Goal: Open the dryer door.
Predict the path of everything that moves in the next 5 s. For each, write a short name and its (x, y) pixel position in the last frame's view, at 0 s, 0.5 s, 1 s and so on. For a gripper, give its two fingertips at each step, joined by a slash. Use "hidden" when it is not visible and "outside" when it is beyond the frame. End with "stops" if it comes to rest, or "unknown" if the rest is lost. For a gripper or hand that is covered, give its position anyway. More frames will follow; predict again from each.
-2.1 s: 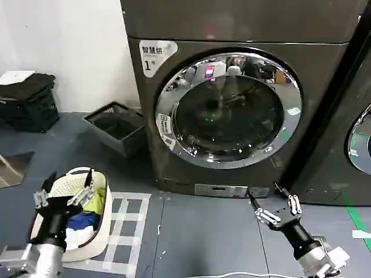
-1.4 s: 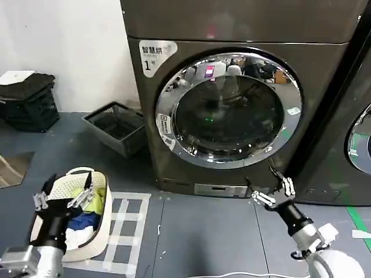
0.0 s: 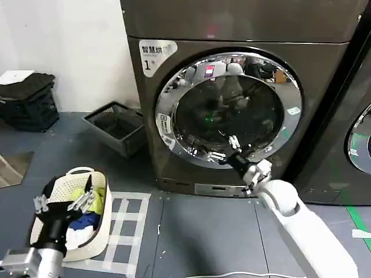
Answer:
round chrome and glass dryer door: (228, 110) (228, 110) (228, 110) (228, 110) (228, 110) (228, 113) (228, 117) (229, 122) (229, 129) (233, 137) (240, 145)
left gripper: (56, 177)/(91, 174) (56, 177)/(91, 174) (56, 177)/(91, 174) (56, 176)/(91, 174) (56, 176)/(91, 174) (56, 173)/(91, 172) (63, 160)/(97, 164) (74, 144)/(106, 154) (79, 136)/(108, 149) (95, 128)/(119, 144) (120, 121)/(139, 142)
right gripper: (198, 144)/(219, 131) (184, 135)/(202, 120) (172, 131)/(189, 116) (164, 131)/(181, 117) (158, 136)/(174, 120) (154, 144)/(170, 124) (156, 154)/(171, 131) (161, 169)/(174, 141) (171, 190)/(180, 156) (187, 211)/(190, 168) (205, 226)/(204, 178)

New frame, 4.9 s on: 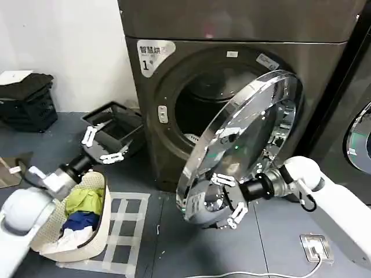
round chrome and glass dryer door: (239, 144) (243, 146) (245, 148) (250, 152) (265, 164) (304, 178) (338, 183) (360, 178) (364, 165) (360, 153) (358, 150)
left gripper: (113, 120)/(133, 140) (151, 126)/(165, 149) (186, 133)/(196, 158) (213, 142)/(219, 171) (237, 150)/(245, 183) (265, 154)/(273, 187) (293, 155)/(300, 187) (316, 157)/(324, 188) (316, 153)/(324, 181) (298, 144)/(305, 169) (282, 150)/(287, 175)
right gripper: (201, 228)/(201, 177) (222, 224)/(218, 183) (248, 224)/(247, 189) (281, 220)/(294, 193) outside outside outside outside outside outside outside

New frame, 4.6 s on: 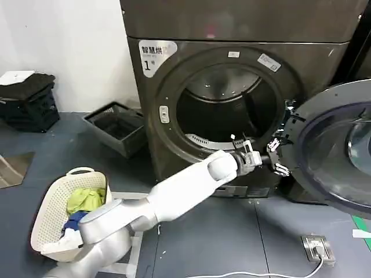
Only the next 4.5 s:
left gripper: (294, 142)/(301, 166) (279, 152)/(283, 178) (265, 162)/(265, 189) (250, 173)/(248, 201) (199, 182)/(177, 200) (143, 187)/(128, 196) (109, 187)/(94, 190) (93, 192)/(79, 194) (81, 199)/(68, 201) (70, 206)/(58, 209)

